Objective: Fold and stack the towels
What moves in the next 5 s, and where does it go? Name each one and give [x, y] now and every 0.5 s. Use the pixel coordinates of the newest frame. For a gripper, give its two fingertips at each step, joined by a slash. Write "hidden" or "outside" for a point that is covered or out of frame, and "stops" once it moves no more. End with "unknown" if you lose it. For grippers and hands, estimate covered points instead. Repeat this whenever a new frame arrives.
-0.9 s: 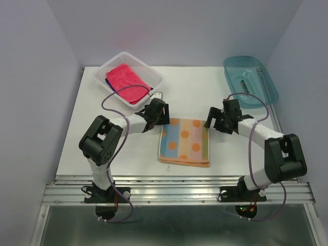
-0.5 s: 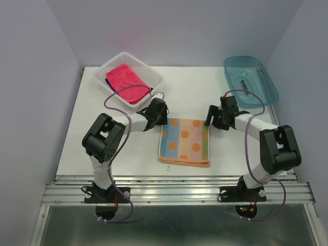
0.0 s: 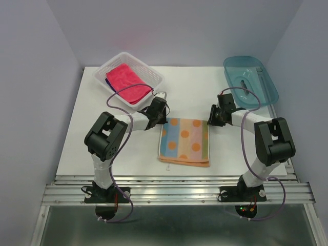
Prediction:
striped towel with orange dots: [185, 142] [185, 139] [185, 142] [185, 147] [185, 148] [185, 148] [185, 149] [185, 149] [185, 150] [187, 150] [190, 149]
robot's left gripper: [165, 119]/[165, 119] [164, 116]/[164, 116] [162, 125]/[162, 125] [163, 138]/[163, 138] [162, 144]/[162, 144] [161, 152]/[161, 152] [162, 153]/[162, 153] [155, 157]/[167, 156] [154, 151]/[168, 148] [161, 151]/[167, 150] [168, 148]/[168, 148]
robot's right gripper: [209, 123]/[213, 124] [208, 119]/[208, 119] [209, 126]/[209, 126] [210, 140]/[210, 140] [209, 147]/[209, 147] [210, 151]/[210, 151] [211, 151]/[211, 151] [208, 148]/[218, 154] [206, 142]/[219, 148] [207, 141]/[221, 146] [209, 140]/[223, 145]

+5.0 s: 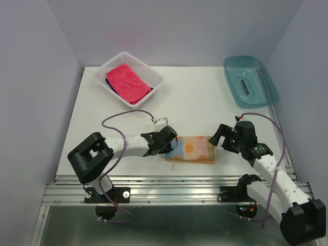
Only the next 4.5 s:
striped towel with orange dots: [190, 149] [181, 140] [160, 121] [142, 99] [138, 92] [134, 89] [130, 86] [128, 85] stops
robot's left gripper: [168, 148]/[168, 148] [160, 129]/[160, 129] [149, 104]/[149, 104] [137, 80]/[137, 80] [128, 69]/[128, 69] [123, 71]/[123, 71] [120, 64]/[120, 64] [116, 64]/[119, 69] [107, 54]/[120, 65] [114, 91]/[131, 86]
robot's right gripper: [209, 140]/[223, 145] [211, 132]/[226, 137] [214, 130]/[229, 135] [218, 129]/[233, 135] [219, 131]/[235, 137] [219, 128]/[235, 135] [218, 130]/[234, 137] [218, 129]/[234, 136] [219, 124]/[234, 131] [225, 118]/[240, 127]

